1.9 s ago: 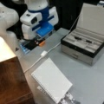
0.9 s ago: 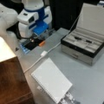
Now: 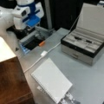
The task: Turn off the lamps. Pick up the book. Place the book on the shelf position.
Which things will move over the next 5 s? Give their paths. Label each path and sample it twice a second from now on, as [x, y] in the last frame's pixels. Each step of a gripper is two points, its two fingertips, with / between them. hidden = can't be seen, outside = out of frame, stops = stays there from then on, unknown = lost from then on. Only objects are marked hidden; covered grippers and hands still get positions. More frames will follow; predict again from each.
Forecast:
gripper: [29, 33]/[37, 27] [29, 34]/[38, 27] [31, 35]/[39, 29] [33, 36]/[40, 30] [37, 35]/[39, 33] [39, 35]/[39, 35] [41, 39]/[41, 39] [43, 43]/[43, 43] [43, 44]/[43, 44] [45, 47]/[45, 47] [46, 49]/[46, 49]

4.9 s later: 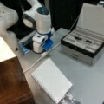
gripper: [45, 49]/[45, 49] [46, 50]/[46, 50] [46, 52]/[46, 52] [46, 53]/[46, 53] [46, 53]/[46, 53] [47, 52]/[47, 52] [47, 51]/[47, 51] [44, 50]/[44, 50] [42, 46]/[42, 46] [40, 42]/[40, 42] [40, 41]/[40, 41]

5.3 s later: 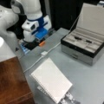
gripper: [40, 41]/[42, 40] [39, 40]/[46, 34] [40, 40]/[49, 33] [48, 41]/[57, 34] [55, 44]/[64, 36] [60, 51]/[68, 43] [60, 56]/[66, 50] [57, 59]/[62, 56] [53, 62]/[56, 60] [50, 63]/[52, 63] [49, 62]/[50, 64]

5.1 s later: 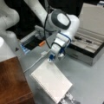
white spiral notebook: [52, 80] [52, 80] [52, 80] [53, 80] [53, 80] [53, 81] [55, 80] [59, 79] [61, 76] [63, 70] [62, 61]
gripper: [49, 62]/[49, 65] [49, 62]/[49, 65] [49, 61]/[48, 65] [49, 62]/[48, 66] [49, 63]/[48, 66] [49, 64]/[49, 65] [50, 64]/[50, 65] [54, 63]/[54, 63] [57, 60]/[57, 60] [60, 51]/[60, 52] [61, 41]/[61, 42]

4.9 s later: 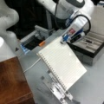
white spiral notebook: [63, 63] [57, 56] [51, 49] [43, 44] [32, 44] [19, 48] [9, 52] [1, 56] [0, 59] [0, 62] [1, 65]
gripper: [62, 43]/[61, 44] [59, 34]/[58, 35] [54, 25]/[53, 26] [49, 24]/[49, 25] [40, 24]/[39, 25] [27, 27]/[27, 28] [15, 33]/[15, 33] [7, 36]/[7, 36] [4, 36]/[4, 37] [1, 38]/[2, 40] outside/[2, 42]

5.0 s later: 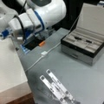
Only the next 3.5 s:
gripper: outside/[2, 42] [10, 28]/[12, 33] [23, 18]/[24, 24] [38, 16]/[42, 19] [47, 25]/[55, 22] [50, 37]/[59, 28] [52, 43]/[60, 34] [50, 45]/[59, 36]

